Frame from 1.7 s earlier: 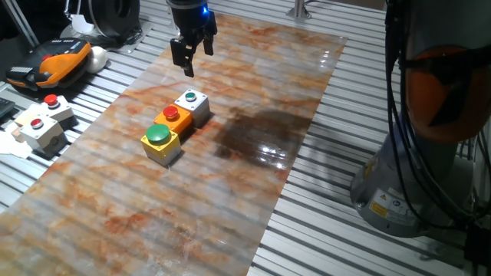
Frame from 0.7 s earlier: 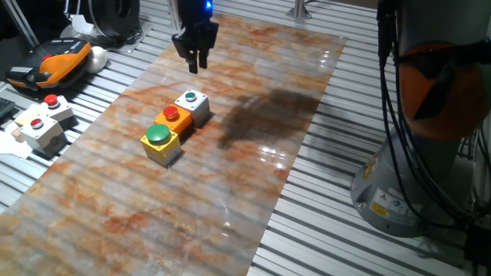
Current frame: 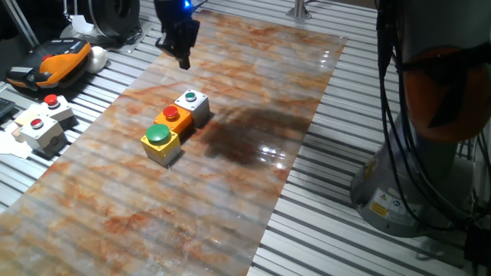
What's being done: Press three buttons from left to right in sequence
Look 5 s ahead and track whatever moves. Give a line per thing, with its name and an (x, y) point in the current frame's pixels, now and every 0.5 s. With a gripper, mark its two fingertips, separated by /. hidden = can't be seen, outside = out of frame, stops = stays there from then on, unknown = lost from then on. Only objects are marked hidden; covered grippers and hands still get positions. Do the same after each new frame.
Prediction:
gripper: (184, 67)/(184, 67) (177, 68)/(180, 66) (175, 74)/(181, 67) (175, 79)/(184, 68) (182, 84)/(192, 73) (183, 85)/(194, 74) (182, 84)/(193, 74) stops

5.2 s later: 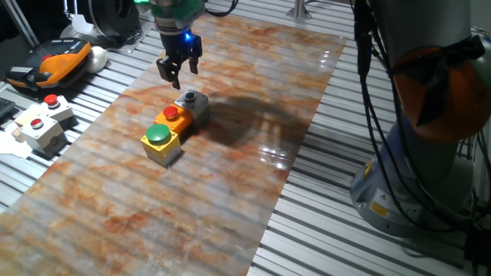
gripper: (177, 87)/(193, 73) (178, 87)/(193, 73) (184, 91)/(198, 78) (189, 92)/(202, 79) (189, 93)/(203, 80) (191, 94)/(202, 82) (191, 95)/(201, 84) (183, 91)/(198, 78) (176, 87)/(186, 79) (166, 88)/(169, 86) (169, 92)/(169, 92)

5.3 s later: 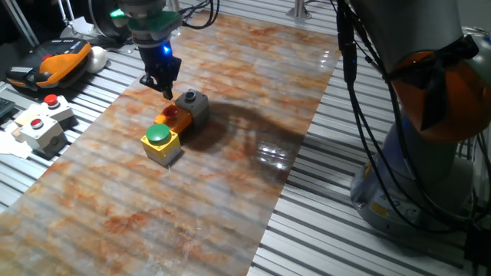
gripper: (168, 97)/(168, 97) (167, 104)/(167, 104) (169, 108)/(169, 108) (169, 109)/(169, 109) (163, 103)/(163, 103) (159, 107)/(159, 107) (156, 119)/(156, 119) (156, 127)/(156, 127) (158, 131)/(158, 131) (155, 120)/(155, 120) (161, 104)/(161, 104)

